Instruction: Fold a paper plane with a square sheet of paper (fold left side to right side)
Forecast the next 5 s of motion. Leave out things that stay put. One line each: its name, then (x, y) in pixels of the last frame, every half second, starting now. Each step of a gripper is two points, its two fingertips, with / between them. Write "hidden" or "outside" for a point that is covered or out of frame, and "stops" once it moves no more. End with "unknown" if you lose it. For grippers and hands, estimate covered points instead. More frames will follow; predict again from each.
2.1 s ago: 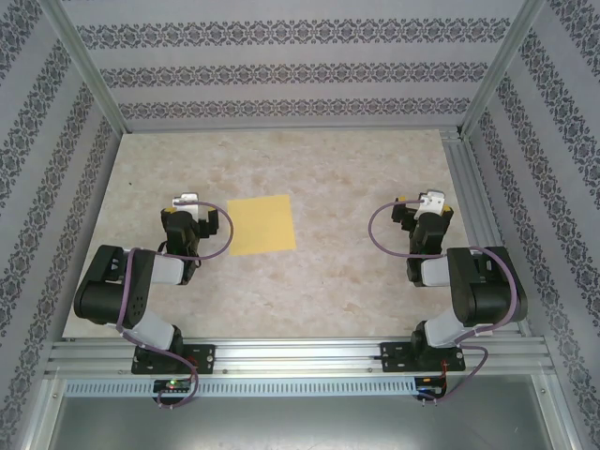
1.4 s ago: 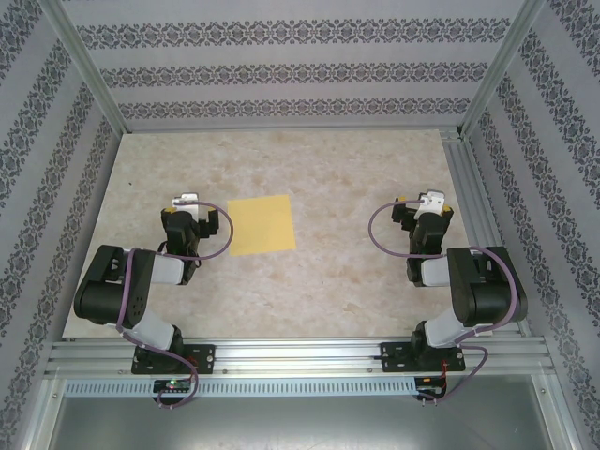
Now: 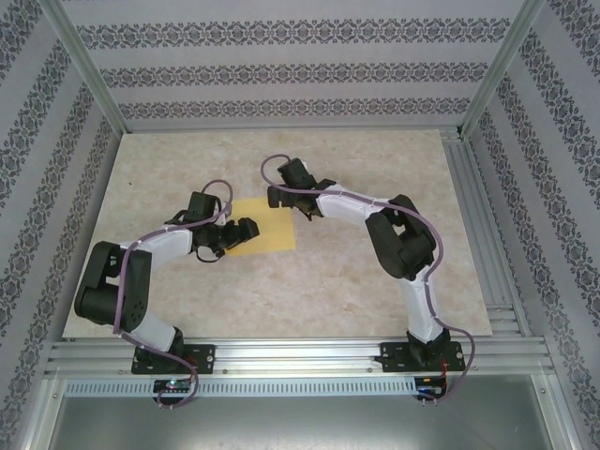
yellow square paper sheet: (261, 225) (261, 225) (264, 222) (265, 221) (269, 219) (298, 203) (324, 178) (323, 169) (317, 163) (313, 164) (309, 197)
robot's left gripper: (238, 247)/(257, 234) (239, 247)/(259, 235) (242, 245)/(262, 234) (246, 243)/(265, 232) (244, 243)/(265, 232) (231, 215)/(255, 203) (258, 186)/(270, 173) (283, 178)/(291, 167) (295, 164)/(298, 156) (297, 161)/(297, 160) (290, 193)/(290, 193)
robot's right gripper: (275, 196)/(304, 195) (270, 206)/(299, 205) (268, 208)/(294, 207) (266, 211)/(286, 210) (272, 218)/(279, 218) (300, 199)/(305, 200) (333, 168)/(336, 169) (325, 165)/(327, 165) (321, 155)/(322, 156) (328, 153)/(329, 154) (343, 174)/(358, 182)

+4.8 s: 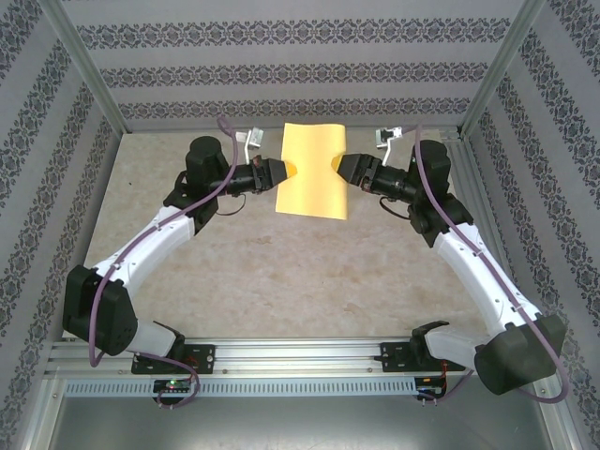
yellow square paper sheet: (312, 171) (304, 229) (296, 249) (304, 250) stops
robot's left gripper: (295, 171)/(295, 171) (278, 233)/(279, 233) (273, 241)/(277, 239) (283, 240)/(292, 237) (291, 242)/(299, 239) (293, 241)/(301, 238) (287, 238)/(302, 233) (274, 244)/(298, 240) (276, 249)/(301, 247) (279, 250)/(300, 248) (285, 254)/(303, 252)
robot's right gripper: (332, 163)/(340, 167) (347, 202)/(363, 209) (334, 218)/(349, 225) (318, 214)/(331, 224) (295, 211)/(308, 221) (297, 215)/(303, 220) (302, 221)/(302, 221) (310, 223)/(310, 223) (315, 227)/(315, 227) (319, 231)/(319, 231) (319, 231)/(319, 231)

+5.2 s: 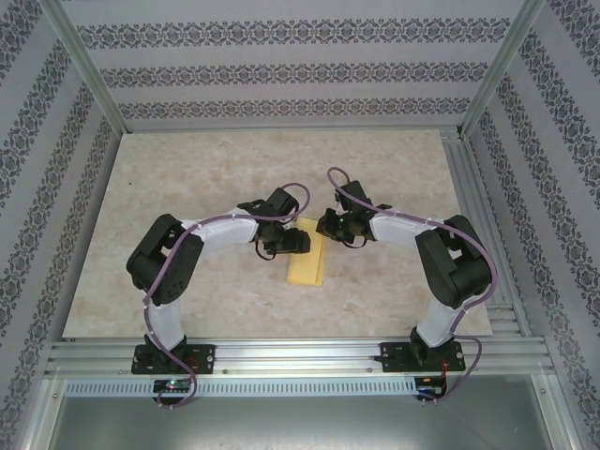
robot's right gripper: (318, 231)/(321, 232) (331, 222)/(339, 226) (338, 225)/(347, 229) (338, 226)/(347, 231) (338, 227)/(346, 232) (337, 228)/(346, 232) (336, 229)/(345, 233) (333, 229)/(341, 232) (332, 230)/(340, 234) (327, 236)/(334, 239) (325, 236)/(329, 237)

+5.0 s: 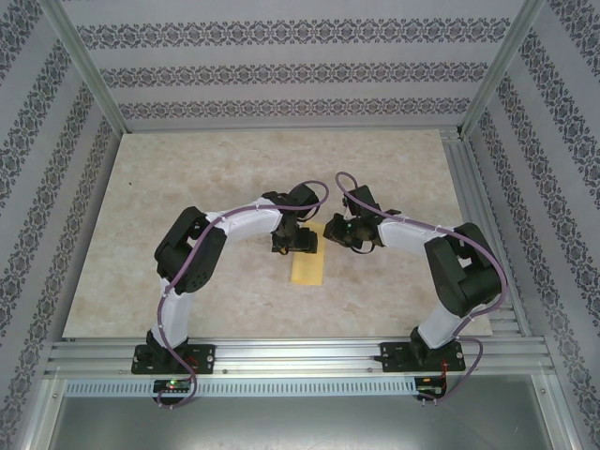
robot's left gripper: (287, 252)/(309, 253) (287, 252)/(309, 253) (287, 252)/(309, 253) (287, 252)/(309, 253) (287, 252)/(309, 253) (286, 249)/(308, 247) (304, 237)/(311, 234) (305, 245)/(310, 242) (301, 251)/(307, 248) stops
robot's right gripper: (325, 236)/(329, 238) (323, 237)/(327, 238) (320, 239)/(321, 239) (320, 242)/(321, 242) (321, 243)/(321, 243) (321, 243)/(322, 243) (321, 243)/(322, 243) (321, 243)/(322, 243) (321, 243)/(322, 243) (322, 242)/(323, 242) (315, 227)/(315, 227)

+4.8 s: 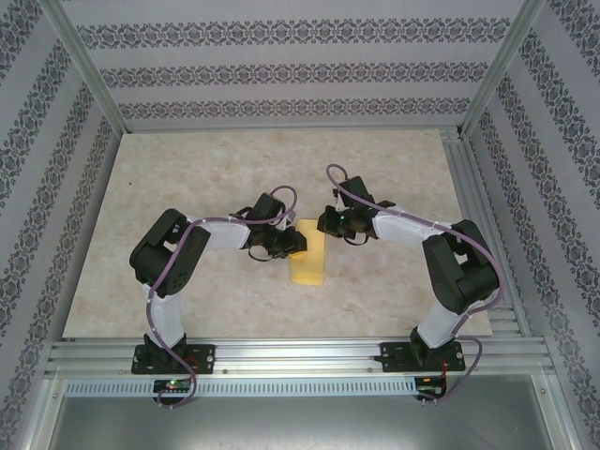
robot's left gripper: (301, 253)/(306, 251) (301, 253)/(306, 251) (301, 253)/(306, 251) (301, 253)/(308, 251) (299, 260)/(306, 258) (296, 274)/(304, 273) (290, 281)/(299, 279) (300, 256)/(307, 254) (301, 257)/(307, 255) (297, 264)/(302, 263) (297, 264)/(302, 263)
robot's right gripper: (319, 228)/(320, 229) (304, 223)/(304, 223) (295, 227)/(296, 227) (295, 226)/(295, 226) (295, 226)/(295, 226) (295, 226)/(295, 226) (295, 225)/(295, 225) (294, 225)/(295, 225) (294, 223)/(295, 224) (295, 223)/(296, 223) (303, 205)/(310, 208)

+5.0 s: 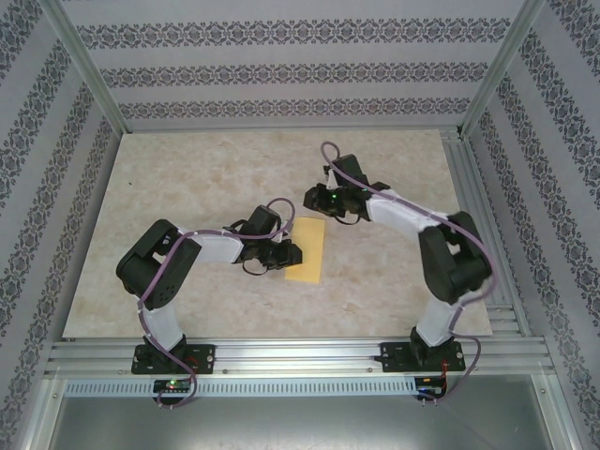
robot's left gripper: (297, 264)/(302, 263) (297, 265)/(302, 263) (297, 265)/(302, 264) (302, 253)/(309, 251) (301, 244)/(307, 243) (301, 243)/(306, 241) (305, 228)/(311, 227) (309, 223)/(315, 221) (311, 215)/(318, 213) (287, 192)/(295, 189) (266, 222)/(278, 222)
robot's right gripper: (304, 205)/(311, 207) (314, 260)/(315, 261) (307, 273)/(308, 273) (307, 274)/(308, 274) (308, 274)/(309, 274) (308, 274)/(309, 274) (309, 274)/(309, 274) (309, 274)/(310, 274) (309, 273)/(310, 273) (309, 271)/(314, 272) (333, 235)/(343, 238)

